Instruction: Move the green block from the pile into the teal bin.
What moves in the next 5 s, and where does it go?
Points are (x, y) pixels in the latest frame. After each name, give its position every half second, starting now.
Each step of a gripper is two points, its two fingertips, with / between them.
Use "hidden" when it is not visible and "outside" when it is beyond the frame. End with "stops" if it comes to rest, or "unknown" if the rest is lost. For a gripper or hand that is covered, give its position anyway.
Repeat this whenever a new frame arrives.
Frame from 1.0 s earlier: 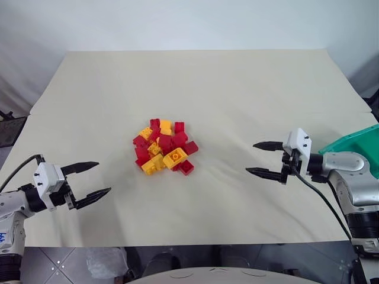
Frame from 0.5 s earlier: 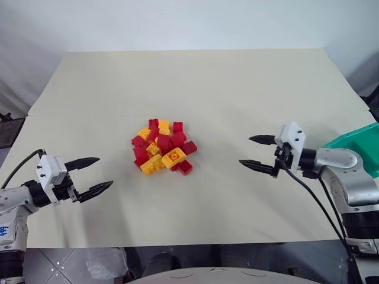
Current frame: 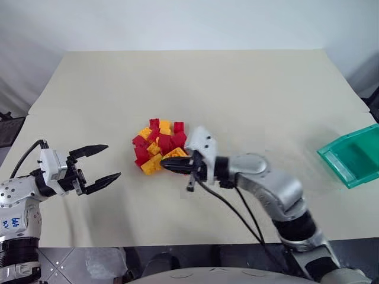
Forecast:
green block: hidden (156, 153) (156, 153) hidden (164, 149) (167, 149) (171, 149) (171, 150) (169, 151) (167, 152) (209, 146)
large yellow block: (175, 158) (165, 160) (166, 160) hidden hidden (193, 137) stops
small red block: (142, 153) (132, 156) (132, 156) (133, 155) (123, 159) (121, 160) (124, 158) (124, 158) (123, 159) (122, 160) hidden
small red block: hidden hidden hidden (207, 141) (207, 141) hidden (215, 142) hidden hidden hidden hidden
small yellow block: (160, 141) hidden hidden (187, 131) (190, 129) (193, 128) stops
left gripper: (109, 146)/(121, 173) (113, 151)/(124, 178) (114, 149)/(125, 175) (116, 148)/(128, 174) (117, 148)/(129, 174) (118, 145)/(130, 172) (120, 146)/(131, 172) (118, 148)/(129, 173) (116, 148)/(128, 174) (114, 148)/(126, 174) (132, 143)/(143, 170)
right gripper: (160, 161)/(160, 164) (145, 137)/(145, 140) (171, 127)/(171, 129) (145, 156)/(144, 159) (158, 155)/(158, 157) (187, 139)/(186, 141) (243, 145)/(236, 163) (241, 148)/(233, 168) (205, 147)/(199, 166) (170, 146)/(164, 164) (208, 140)/(203, 153)

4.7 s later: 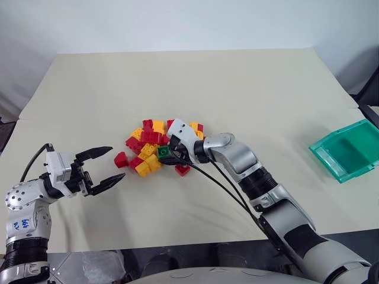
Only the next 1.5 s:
green block: (165, 153) (239, 141) (314, 130) (375, 129)
left gripper: (113, 147)/(126, 173) (144, 140)/(154, 168) (175, 133)/(183, 162) (208, 126)/(214, 156)
right gripper: (163, 147)/(158, 160) (238, 136)/(233, 148) (312, 124)/(307, 135) (375, 124)/(368, 133)

